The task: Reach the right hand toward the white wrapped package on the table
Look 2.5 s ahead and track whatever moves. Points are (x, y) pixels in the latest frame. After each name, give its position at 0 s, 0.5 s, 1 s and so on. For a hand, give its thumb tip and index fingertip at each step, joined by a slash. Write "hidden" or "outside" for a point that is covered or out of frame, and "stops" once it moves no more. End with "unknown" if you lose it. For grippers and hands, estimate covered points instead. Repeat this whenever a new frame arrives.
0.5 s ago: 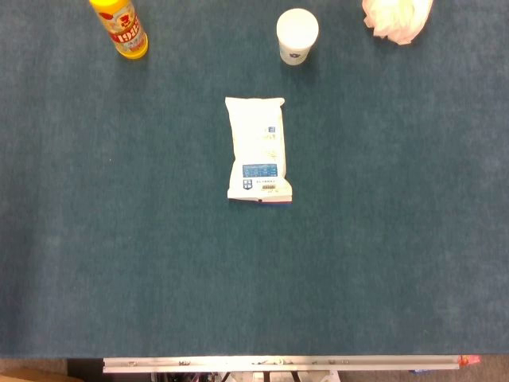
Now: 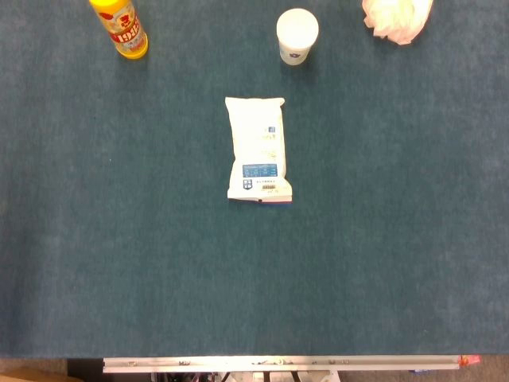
five-fingered robot hand: outside (449, 197)/(449, 127) (419, 201)/(379, 165) (404, 220)/(361, 187) (380, 234)/(332, 206) (371, 243)/(318, 217)

